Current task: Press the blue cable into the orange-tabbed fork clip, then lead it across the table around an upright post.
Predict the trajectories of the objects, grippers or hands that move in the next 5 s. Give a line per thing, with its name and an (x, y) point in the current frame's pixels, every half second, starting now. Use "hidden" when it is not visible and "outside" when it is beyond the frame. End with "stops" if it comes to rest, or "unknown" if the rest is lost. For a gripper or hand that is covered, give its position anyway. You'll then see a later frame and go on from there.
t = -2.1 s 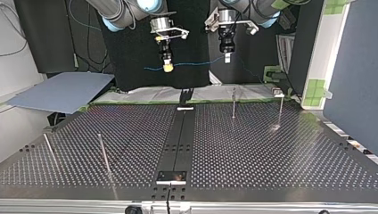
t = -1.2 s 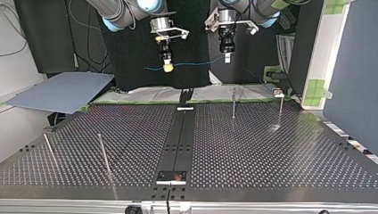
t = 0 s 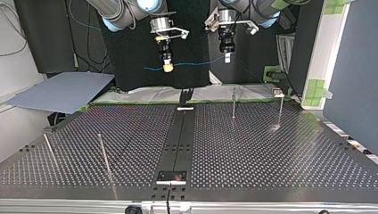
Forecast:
blue cable: (208, 63) (208, 63) (208, 63) (208, 63) (209, 61) (211, 57) (211, 57) (212, 56) (213, 57) (214, 66) (215, 73)
robot's left gripper: (228, 62) (228, 62) (228, 62) (228, 62) (228, 60) (228, 57) (228, 57) (228, 57) (233, 53) (238, 56) (241, 63)
robot's right gripper: (169, 68) (169, 68) (169, 68) (169, 68) (170, 67) (172, 61) (172, 60) (172, 60) (171, 71) (173, 79) (176, 81)

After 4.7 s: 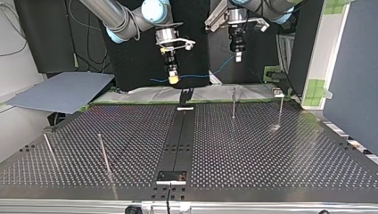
blue cable: (216, 73) (215, 73) (216, 74) (217, 82) (217, 86) stops
robot's left gripper: (239, 60) (244, 66) (251, 77) (251, 77) (248, 82) (246, 82) (246, 84) stops
robot's right gripper: (175, 80) (177, 79) (178, 78) (180, 85) (178, 84) (176, 85) stops

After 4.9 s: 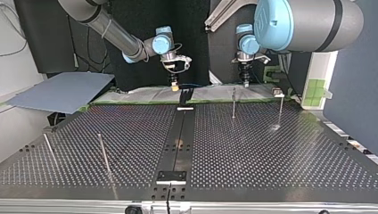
robot's left gripper: (247, 86) (247, 87) (247, 88) (247, 95) (250, 94) (250, 93) (249, 88) (249, 89) (249, 86) (249, 89) (248, 93)

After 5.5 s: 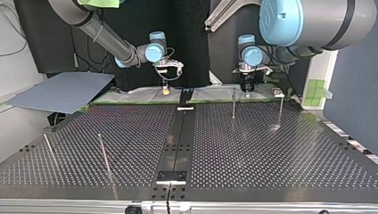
blue cable: (211, 86) (209, 89) (208, 94) (206, 98) (206, 98) (206, 99) (207, 100) stops
robot's left gripper: (248, 97) (248, 102) (251, 105) (251, 105) (247, 106) (249, 100) (247, 87) (245, 84) (242, 84) (240, 84) (238, 86)
robot's right gripper: (167, 90) (163, 95) (160, 100) (156, 103) stops

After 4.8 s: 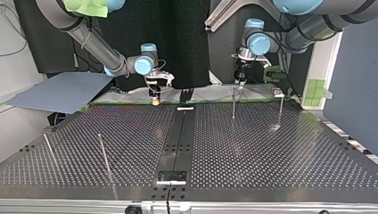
robot's left gripper: (239, 86) (238, 84) (240, 84) (240, 84) (233, 85) (226, 92) (222, 96) (223, 102) stops

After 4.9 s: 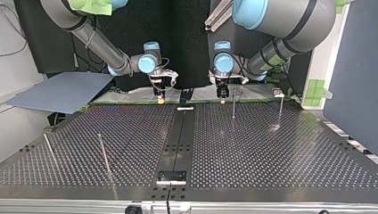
blue cable: (210, 102) (209, 102) (206, 103) (200, 108) (199, 120) (198, 132) (192, 144) (182, 154) (170, 159) (160, 160) (147, 150)
robot's left gripper: (223, 103) (221, 101) (215, 103) (212, 107) (211, 119) (213, 134) (208, 147) (199, 154) (182, 167) (169, 166) (149, 160)
robot's right gripper: (162, 99) (161, 99) (158, 106) (154, 116) (148, 128) (140, 140) (129, 148) (112, 156) (98, 157) (84, 159) (70, 160)

